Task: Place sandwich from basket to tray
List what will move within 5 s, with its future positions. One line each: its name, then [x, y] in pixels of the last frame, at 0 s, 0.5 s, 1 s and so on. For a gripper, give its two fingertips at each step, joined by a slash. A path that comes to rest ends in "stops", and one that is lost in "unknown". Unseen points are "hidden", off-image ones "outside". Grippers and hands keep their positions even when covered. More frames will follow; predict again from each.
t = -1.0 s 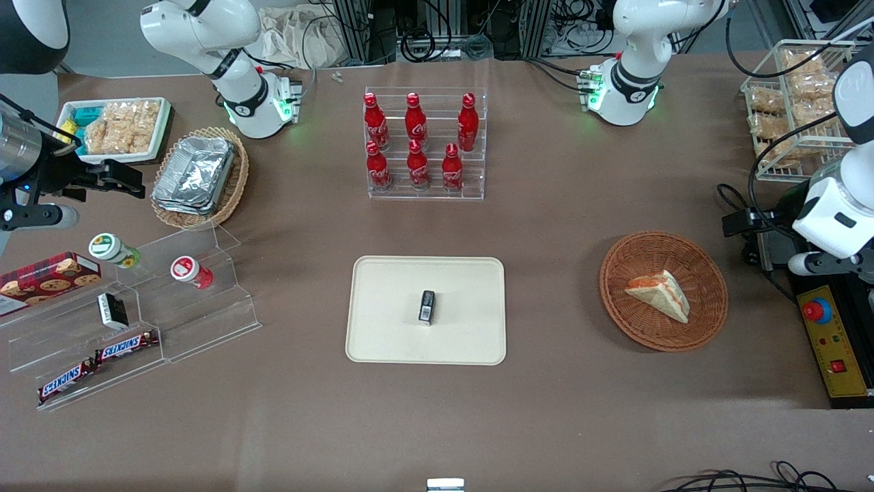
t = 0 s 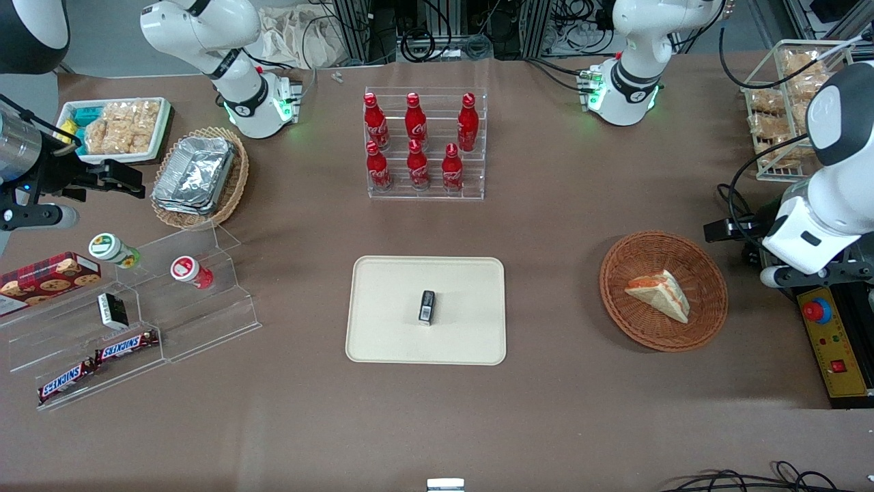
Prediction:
triangular wrapped sandwich: [661, 294] [661, 294] [661, 294] [661, 294] [661, 294] [661, 294] [666, 291] [674, 286] [685, 262] [653, 251] [585, 257]
gripper: [708, 246]/[759, 241] [687, 251]/[734, 246] [671, 268]/[712, 254] [678, 299]/[702, 270] [674, 309]/[689, 276] [665, 307]/[678, 276] [661, 301]/[670, 279] [676, 288]/[678, 281] [687, 263]/[691, 258] [664, 236]/[671, 232] [589, 232]/[596, 231]

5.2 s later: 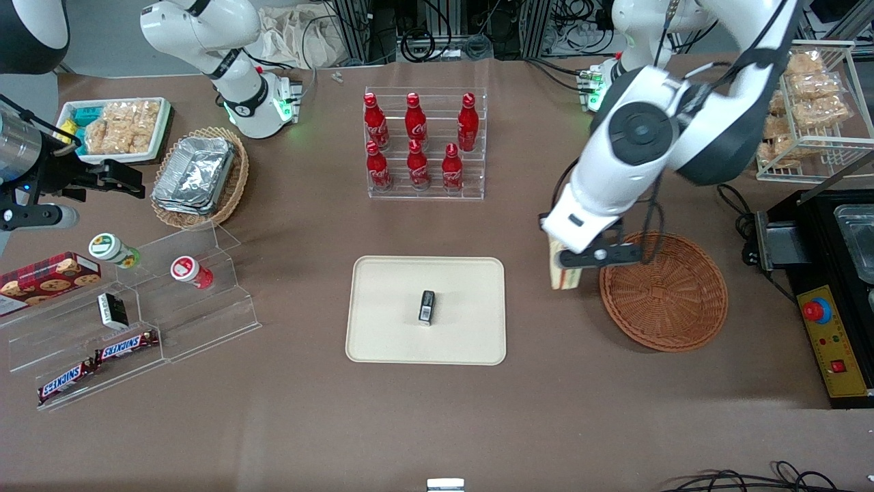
triangular wrapped sandwich: [564, 258] [525, 280] [496, 297] [490, 305] stops
gripper: [562, 242]/[570, 242] [514, 272]/[521, 273] [492, 286]/[498, 286] [488, 298]/[495, 297] [485, 298]/[493, 297] [473, 295]/[505, 291] [489, 282]/[529, 272] [561, 257]/[608, 249] [648, 249]/[700, 242] [679, 244]/[732, 235] [723, 243]/[777, 234]

